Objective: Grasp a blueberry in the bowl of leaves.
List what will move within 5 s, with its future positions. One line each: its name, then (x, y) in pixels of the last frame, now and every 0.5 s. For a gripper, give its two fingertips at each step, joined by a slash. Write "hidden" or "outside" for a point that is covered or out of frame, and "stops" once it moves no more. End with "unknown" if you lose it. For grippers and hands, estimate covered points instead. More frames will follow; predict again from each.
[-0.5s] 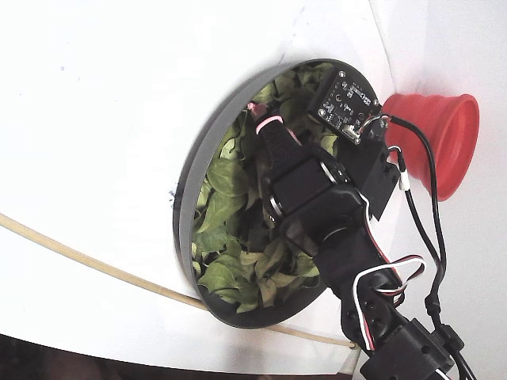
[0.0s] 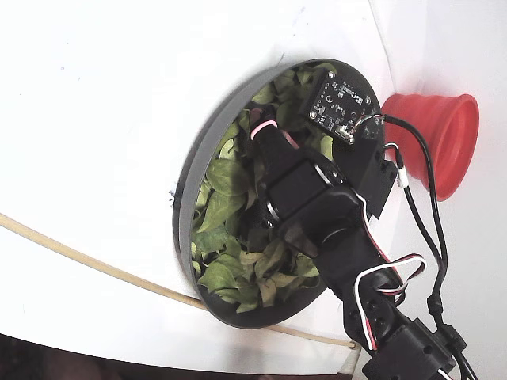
black gripper with pink fingertips: (247, 112)/(258, 110) (251, 111)/(263, 110) (255, 110)/(267, 111) (269, 111)/(280, 112) (279, 123)/(291, 124) (284, 131)/(296, 133) (295, 124)/(306, 126) (284, 124)/(296, 126) (284, 121)/(295, 123) stops

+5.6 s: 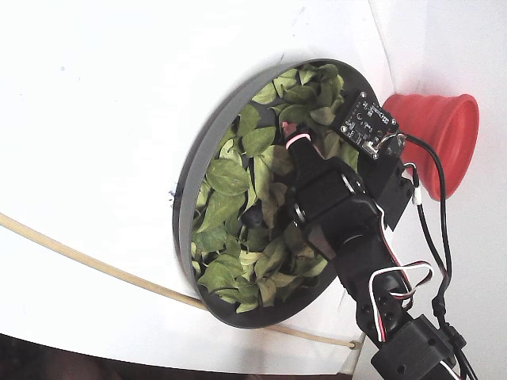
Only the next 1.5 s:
dark green leaf: (294, 120) (294, 121) (293, 126) (294, 131)
black gripper with pink fingertips: (284, 123)/(292, 126) (284, 125)/(292, 127) (284, 130)/(292, 133) (285, 135)/(294, 138)

